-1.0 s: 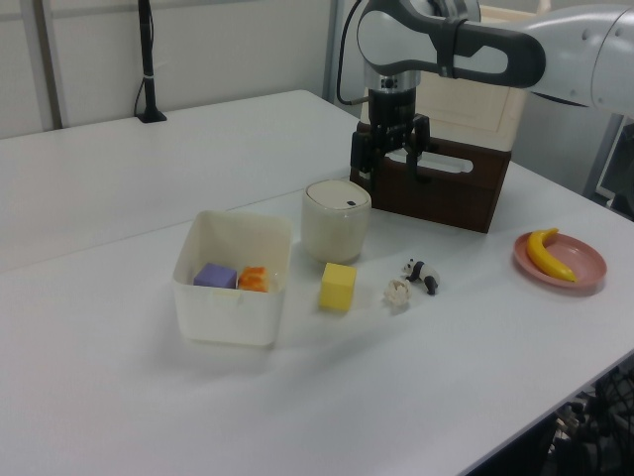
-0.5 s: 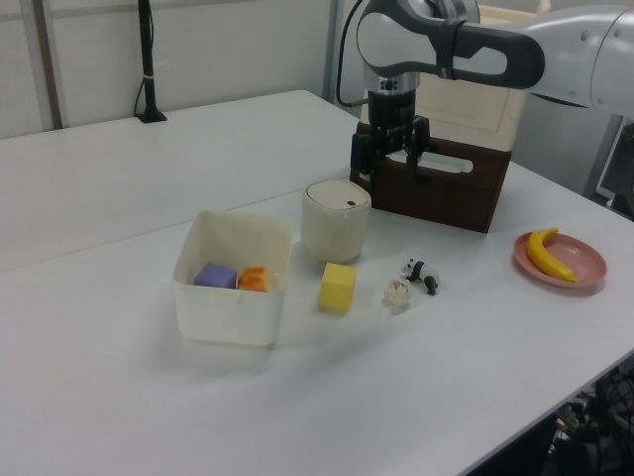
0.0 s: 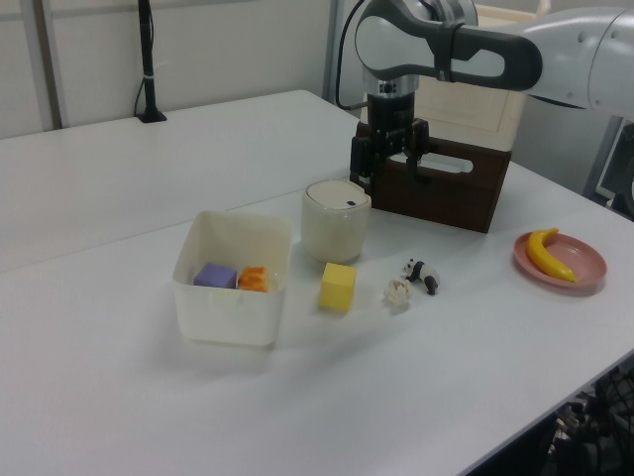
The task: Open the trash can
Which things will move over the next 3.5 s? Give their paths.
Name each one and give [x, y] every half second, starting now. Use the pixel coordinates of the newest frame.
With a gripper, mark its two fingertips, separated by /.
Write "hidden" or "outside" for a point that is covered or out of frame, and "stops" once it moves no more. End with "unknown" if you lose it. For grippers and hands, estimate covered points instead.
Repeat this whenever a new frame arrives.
cream trash can lid: [337, 193] [337, 193] [337, 193] [337, 193] [337, 193] [336, 191] [328, 164] [328, 164]
gripper: [410, 180]/[371, 194] [409, 185]/[371, 199] [390, 182]/[372, 188] [367, 171]/[366, 171] [350, 199]/[349, 199] [351, 195]/[351, 195] [402, 184]/[388, 189] [422, 171]/[386, 181]

